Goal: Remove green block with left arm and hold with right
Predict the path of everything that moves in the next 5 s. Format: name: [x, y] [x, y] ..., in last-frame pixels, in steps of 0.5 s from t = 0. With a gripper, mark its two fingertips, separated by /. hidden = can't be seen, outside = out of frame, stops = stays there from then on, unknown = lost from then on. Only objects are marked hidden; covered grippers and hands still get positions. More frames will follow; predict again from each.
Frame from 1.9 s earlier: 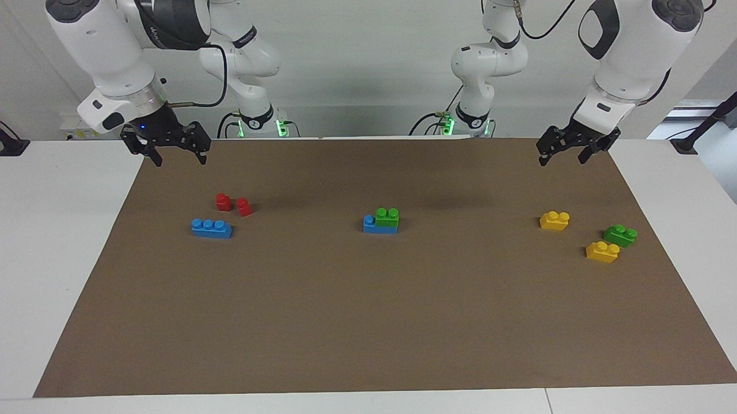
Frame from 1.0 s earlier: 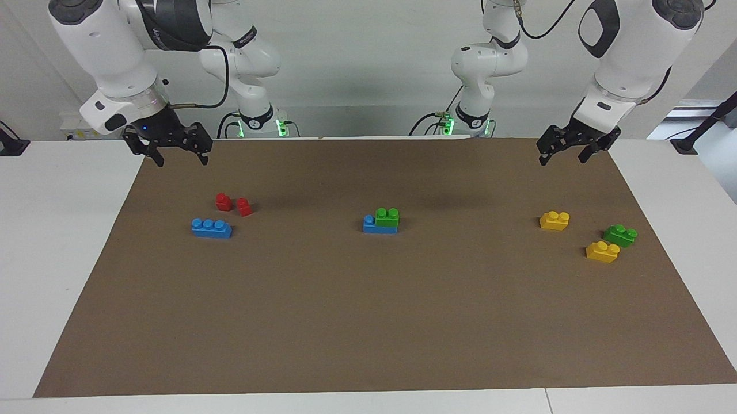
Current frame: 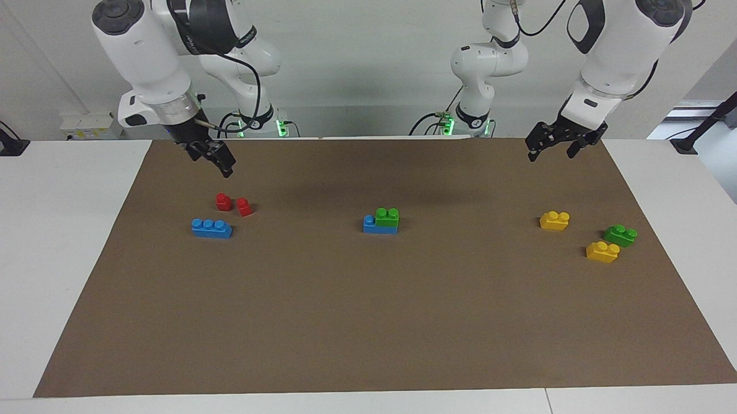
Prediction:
robot's left gripper: [519, 159]/[554, 153] [471, 164]/[496, 149] [434, 175]/[443, 154] [410, 198]/[411, 174] [400, 214]/[398, 188] [400, 221]/[395, 195] [393, 227]/[389, 202] stops
robot's right gripper: [219, 158]/[244, 176] [273, 163]/[285, 187] [304, 168]/[305, 196] [329, 177]/[329, 204] [345, 186]/[344, 213] [354, 192]/[353, 218] [358, 200]/[356, 225] [363, 207]/[361, 231] [365, 208]/[363, 233] [371, 207]/[369, 231] [371, 212]/[369, 231]

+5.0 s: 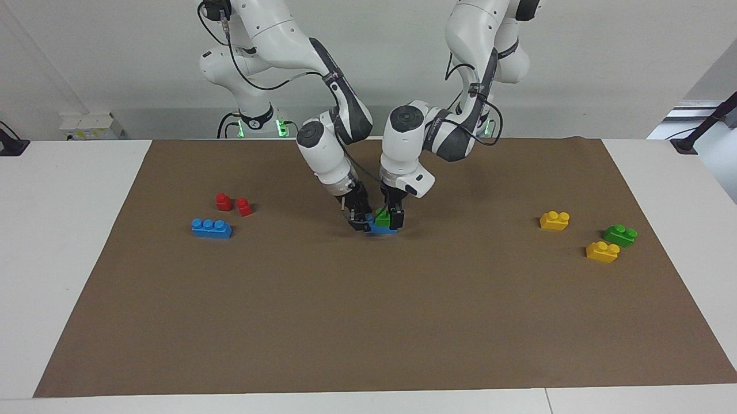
green block: [387, 217] [387, 214] [387, 214] [387, 213] [393, 208] [416, 207] [465, 218] [521, 228] [540, 240] [544, 252] [545, 255]
long blue block: [380, 225] [380, 222] [380, 224] [380, 224] [381, 224] [370, 226] [329, 232] [269, 241] [244, 247] stops
robot's left gripper: [393, 229]/[388, 205] [393, 229]/[388, 205] [393, 227]/[390, 212] [391, 224]/[390, 215] [397, 216]/[396, 207] [430, 219]/[428, 209] [483, 232]/[482, 222] [530, 236]/[531, 226] [550, 249]/[551, 240] [548, 263]/[549, 254] [551, 266]/[552, 257]
robot's right gripper: [370, 213]/[369, 231] [371, 220]/[370, 229] [371, 220]/[370, 229] [371, 221]/[370, 230] [371, 221]/[370, 230] [358, 227]/[358, 236] [304, 234]/[303, 244] [256, 242]/[256, 253] [233, 249]/[232, 259] stops

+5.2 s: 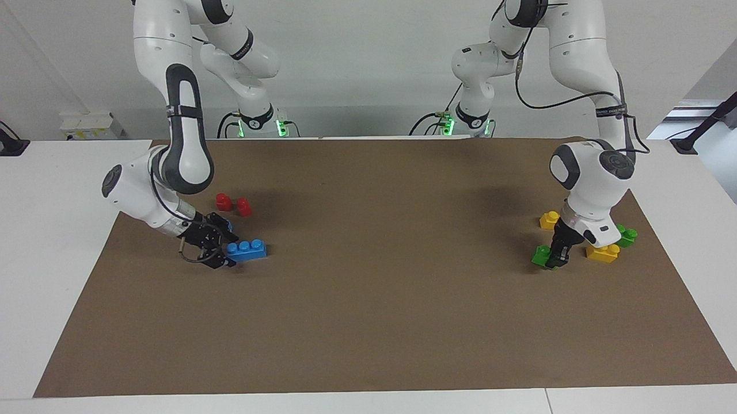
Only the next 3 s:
robot's left gripper: [551, 266]/[552, 257] [554, 271]/[558, 254] [562, 263]/[569, 241] [562, 222]/[585, 207] [558, 182]/[591, 174] [551, 162]/[587, 157] [552, 158]/[589, 155]
robot's right gripper: [237, 243]/[235, 265] [228, 227]/[228, 253] [195, 201]/[212, 220] [169, 172]/[205, 174] [147, 166]/[189, 164] stops

